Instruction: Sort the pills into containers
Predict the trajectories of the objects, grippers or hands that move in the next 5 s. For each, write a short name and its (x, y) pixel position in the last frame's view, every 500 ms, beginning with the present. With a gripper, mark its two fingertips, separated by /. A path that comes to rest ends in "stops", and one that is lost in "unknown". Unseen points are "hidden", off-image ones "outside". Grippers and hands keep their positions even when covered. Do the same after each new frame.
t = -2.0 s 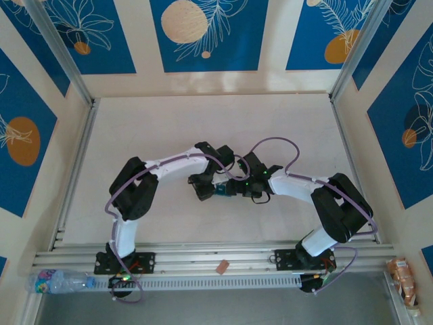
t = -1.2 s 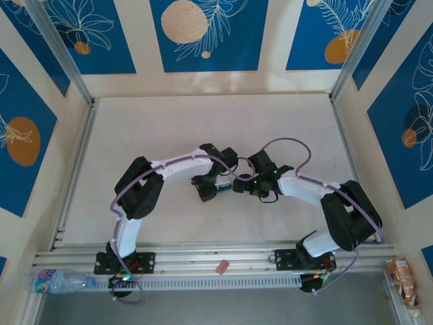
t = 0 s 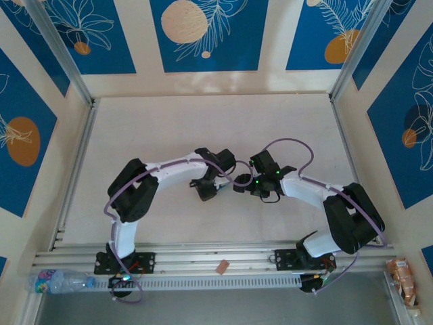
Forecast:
white pill bottle: hidden hidden hidden hidden hidden hidden (211, 158) (210, 137) (209, 127) stops
robot's left gripper: (201, 187)/(205, 196) (200, 185)/(205, 195) (200, 185)/(205, 194) (198, 188)/(204, 197) (201, 187)/(206, 196) (200, 182)/(207, 190) (207, 158)/(215, 165) (211, 134)/(218, 142) (212, 124)/(218, 131) (211, 126)/(217, 134) (211, 127)/(217, 134)
robot's right gripper: (237, 187)/(252, 190) (236, 187)/(251, 190) (237, 187)/(251, 190) (237, 186)/(251, 190) (238, 188)/(252, 191) (239, 187)/(254, 191) (244, 173)/(259, 178) (252, 153)/(266, 159) (253, 151)/(268, 156) (250, 161)/(265, 164) (252, 165)/(263, 166)

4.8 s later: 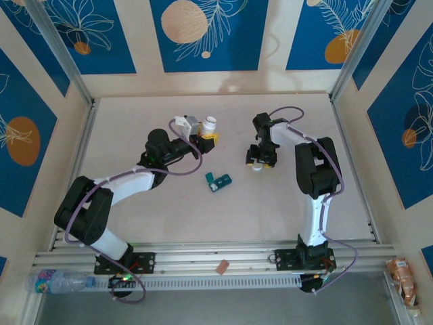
white pill bottle: (208, 128) (208, 128) (206, 130) (207, 134) (210, 139) (211, 144) (213, 147) (214, 148) (216, 151) stops
white bottle cap: (257, 165) (257, 165) (253, 156) (245, 139) (234, 133) (225, 134) (217, 138) (219, 140) (222, 142) (224, 147) (222, 147)
robot's left gripper: (211, 127)/(217, 134) (210, 127)/(216, 134) (209, 129)/(215, 136) (210, 133)/(216, 140) (214, 139)/(219, 146) (216, 139)/(220, 148) (216, 142)/(220, 151) (218, 144)/(221, 153) (220, 149)/(223, 158) stops
robot's right gripper: (251, 164)/(264, 166) (252, 165)/(263, 166) (252, 163)/(260, 164) (240, 133)/(247, 134) (232, 122)/(239, 124) (222, 129)/(229, 131) (215, 137)/(222, 137) (217, 138)/(224, 139) (219, 140)/(225, 141) (221, 146)/(228, 147) (219, 146)/(225, 147)

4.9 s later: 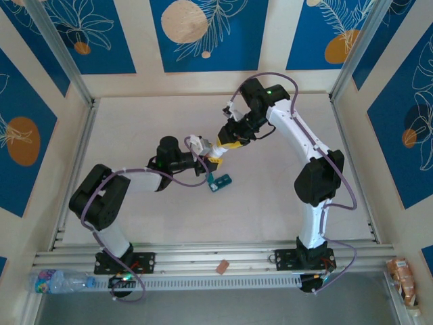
white pill bottle: (215, 153) (216, 152) (216, 153) (219, 154) (220, 152) (219, 148) (220, 137) (221, 134) stops
white bottle cap: (222, 147) (221, 147) (221, 147) (223, 148) (225, 146) (223, 141) (223, 130) (224, 126) (224, 126) stops
robot's left gripper: (220, 151)/(223, 160) (220, 150)/(223, 159) (221, 152)/(224, 161) (220, 153)/(223, 162) (224, 150)/(228, 160) (224, 145)/(228, 154) (224, 136)/(228, 144) (227, 134)/(230, 141) stops
robot's right gripper: (219, 146)/(226, 147) (219, 145)/(225, 146) (218, 148)/(225, 149) (217, 148)/(224, 151) (213, 139)/(227, 144) (235, 118)/(248, 125) (238, 119)/(250, 121) (223, 120)/(236, 120) (219, 123)/(230, 121) (218, 126)/(225, 125) (217, 125)/(225, 126)

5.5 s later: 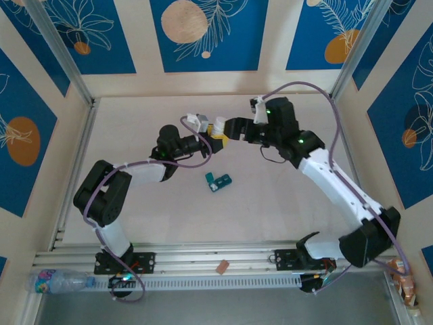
robot's right gripper: (225, 127)/(242, 129) (226, 126)/(237, 123) (222, 125)/(232, 123) (221, 125)/(227, 124) (218, 126)/(225, 126) (218, 128)/(234, 130) (224, 117)/(237, 115) (217, 126)/(226, 124) (216, 126)/(224, 126) (214, 129)/(227, 130) (232, 121)/(247, 121)

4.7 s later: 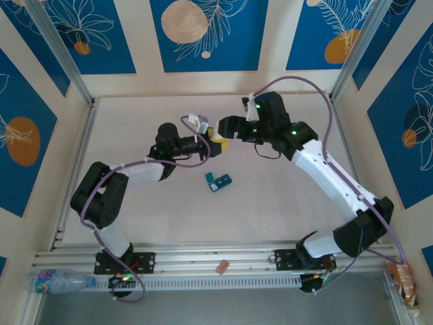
robot's right gripper: (220, 128)/(237, 130) (226, 121)/(239, 119) (216, 123)/(226, 119) (217, 125)/(224, 123) (217, 123)/(225, 124) (233, 116)/(249, 118) (222, 122)/(236, 118) (218, 126)/(228, 122) (219, 127)/(226, 125) (218, 127)/(228, 128) (225, 128)/(240, 123)

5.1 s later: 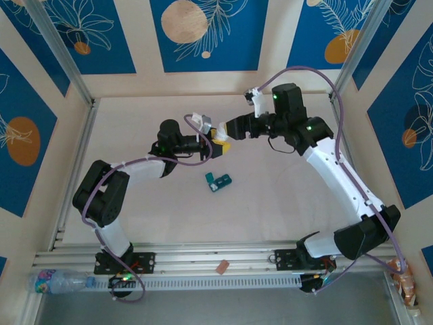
robot's right gripper: (226, 127)/(240, 121) (222, 129)/(233, 124) (221, 130)/(228, 127) (219, 132)/(227, 131) (222, 131)/(239, 131) (222, 127)/(235, 122) (220, 130)/(229, 125) (220, 131)/(226, 128) (218, 131)/(226, 132) (228, 128)/(243, 127) (221, 130)/(233, 125)

